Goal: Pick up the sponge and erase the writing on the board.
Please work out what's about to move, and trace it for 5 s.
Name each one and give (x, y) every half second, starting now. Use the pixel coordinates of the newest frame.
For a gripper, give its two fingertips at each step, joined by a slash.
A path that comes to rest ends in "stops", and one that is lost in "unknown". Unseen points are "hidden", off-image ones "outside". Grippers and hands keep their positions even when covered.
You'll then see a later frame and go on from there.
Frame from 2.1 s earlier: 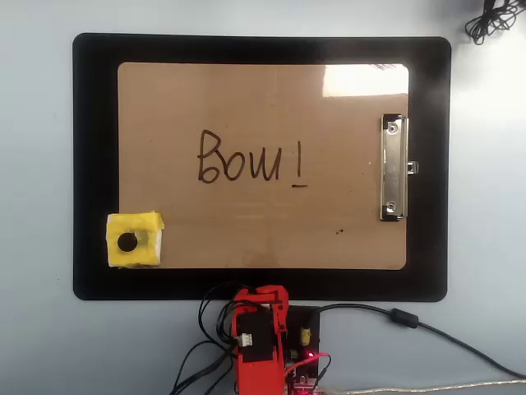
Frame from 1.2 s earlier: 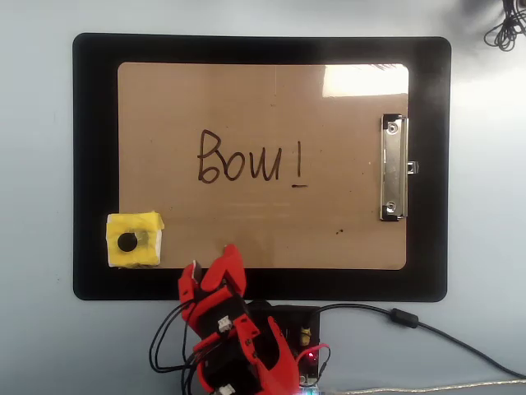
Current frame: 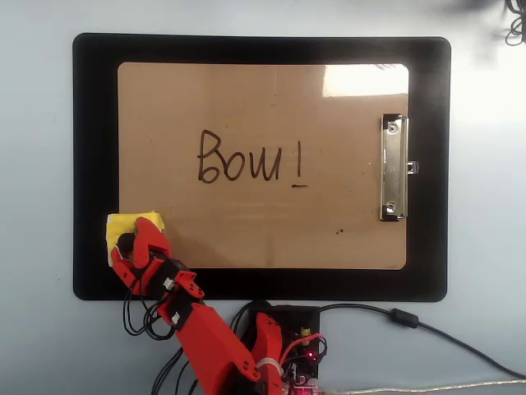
yellow sponge with black knob: (134, 239) (134, 239) (193, 234) (291, 213) (306, 197) (305, 193) (307, 171) (305, 159) (288, 185) (275, 183) (267, 160)
red robot gripper: (116, 247)/(140, 219) (116, 242)/(131, 221) (176, 228)/(193, 217) (278, 199)/(300, 199) (295, 181)/(314, 183) (300, 169)/(314, 171) (305, 148)/(319, 151) (305, 138)/(319, 142) (286, 165)/(299, 168) (272, 163)/(286, 165) (264, 141)/(278, 142)

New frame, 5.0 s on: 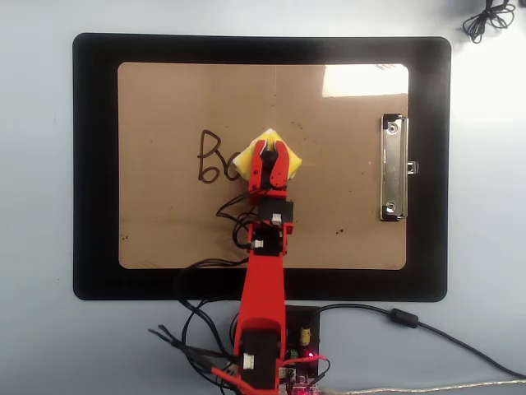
yellow sponge with black knob: (267, 160) (275, 190) (271, 196) (257, 170) (252, 186) (259, 201) (256, 178) (243, 159) (240, 168) (237, 178) (238, 186)
red robot gripper: (264, 141)/(278, 142) (272, 170)/(286, 171) (268, 177)/(282, 179) (250, 151)/(264, 150) (246, 167)/(260, 166) (254, 181)/(268, 182) (250, 159)/(264, 158) (235, 139)/(249, 137) (232, 149)/(246, 147) (229, 159)/(243, 156) (230, 168)/(244, 165)

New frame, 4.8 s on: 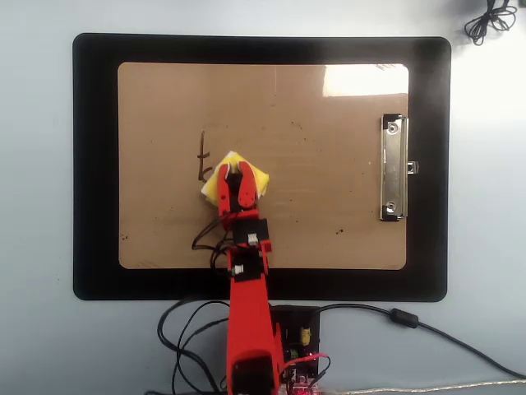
yellow sponge with black knob: (235, 184) (242, 191) (242, 192) (213, 170) (200, 171) (207, 181) (203, 151) (211, 160) (208, 146) (159, 211) (145, 230)
red robot gripper: (227, 165)/(241, 162) (234, 172)/(248, 169) (233, 173)/(247, 171) (200, 151)/(215, 147) (185, 153)/(200, 148) (192, 164)/(206, 158) (190, 132)/(204, 127) (199, 142)/(213, 138) (196, 127)/(211, 123) (137, 198)/(150, 188) (127, 230)/(147, 214)

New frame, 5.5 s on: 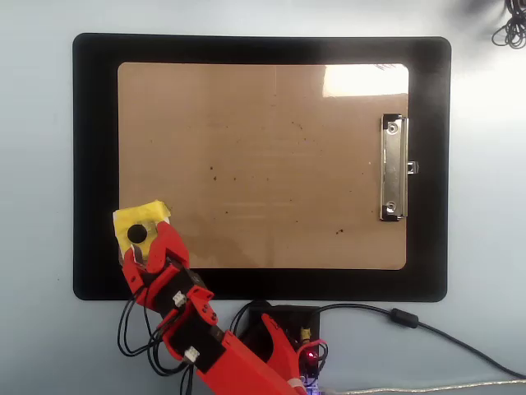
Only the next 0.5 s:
red robot gripper: (133, 247)/(160, 223) (216, 274)/(233, 265)

